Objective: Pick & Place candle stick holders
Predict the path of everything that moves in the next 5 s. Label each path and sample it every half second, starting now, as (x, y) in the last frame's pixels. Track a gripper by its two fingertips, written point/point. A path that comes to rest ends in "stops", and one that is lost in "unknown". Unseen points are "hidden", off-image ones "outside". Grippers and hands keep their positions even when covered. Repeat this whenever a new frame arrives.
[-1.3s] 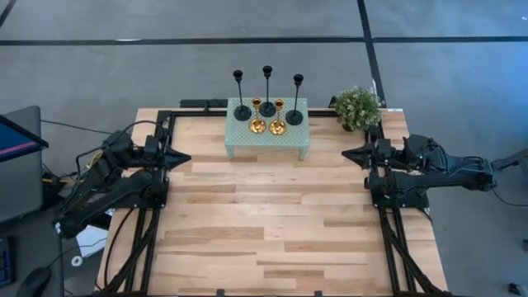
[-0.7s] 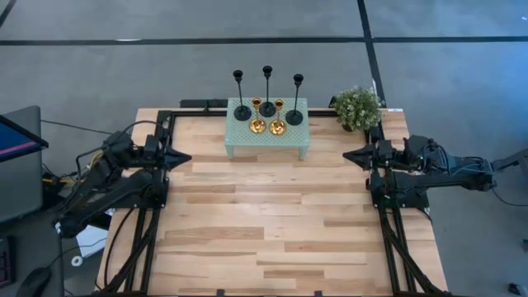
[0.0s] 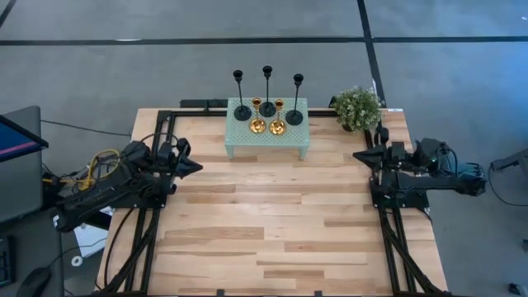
robot's left gripper: (202, 167)/(202, 167) (203, 171)/(202, 171) (202, 173)/(202, 174) (202, 173)/(202, 174) (202, 174)/(202, 174) (202, 174)/(202, 174) (202, 174)/(202, 174) (201, 178)/(201, 178) (210, 169)/(210, 170) stops
robot's right gripper: (353, 154)/(353, 154) (351, 156)/(351, 156) (338, 163)/(338, 163) (332, 169)/(332, 169) stops

